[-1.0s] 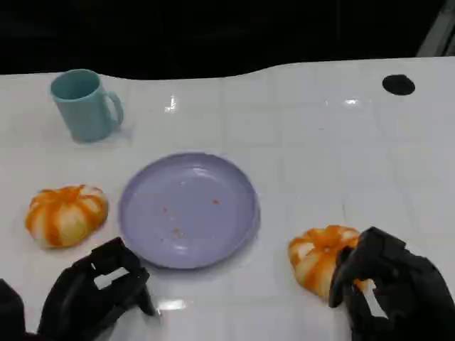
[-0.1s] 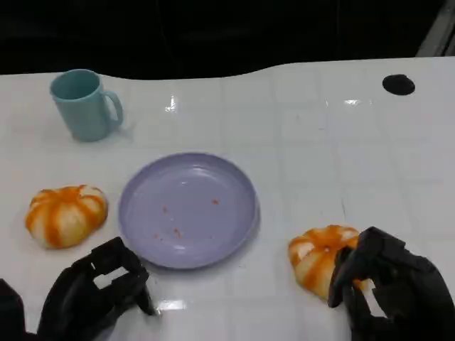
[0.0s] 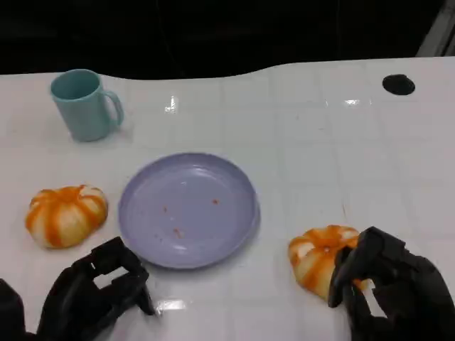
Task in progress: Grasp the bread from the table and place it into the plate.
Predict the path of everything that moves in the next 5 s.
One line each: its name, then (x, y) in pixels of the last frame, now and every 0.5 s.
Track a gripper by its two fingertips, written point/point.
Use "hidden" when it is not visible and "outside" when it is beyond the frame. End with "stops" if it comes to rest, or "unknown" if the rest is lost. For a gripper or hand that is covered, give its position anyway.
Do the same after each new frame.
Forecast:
orange-striped bread bun: (331, 264) (331, 264) (331, 264) (331, 264) (331, 264) (331, 264) (332, 265) (328, 265) (326, 263) (321, 255) (304, 237)
right gripper: (348, 286)/(332, 306) (347, 294)/(320, 272) (347, 302)/(309, 238) (347, 302)/(302, 222) (347, 297)/(299, 223) (347, 292)/(297, 225) (350, 296)/(302, 233) (358, 306)/(307, 245) (347, 298)/(301, 246) (330, 280)/(297, 245) (310, 262)/(284, 232)

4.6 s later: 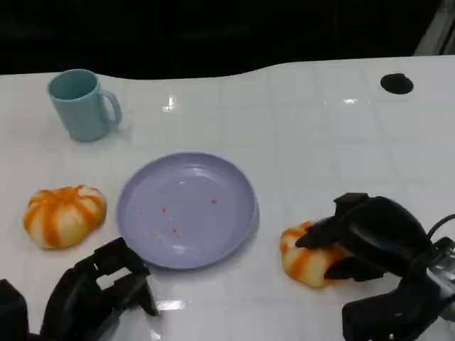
orange-striped bread bun: (320, 252) (299, 232) (277, 211) (254, 194) (220, 196) (189, 209) (181, 220) stops
right gripper: (325, 275)/(296, 244) (305, 258)/(280, 227) (285, 241)/(264, 210) (262, 227)/(244, 196) (230, 226)/(209, 191) (207, 228)/(178, 177) (207, 229)/(180, 161) (240, 239)/(213, 171) (283, 252)/(264, 218) (319, 278)/(308, 291) (336, 303)/(326, 320)

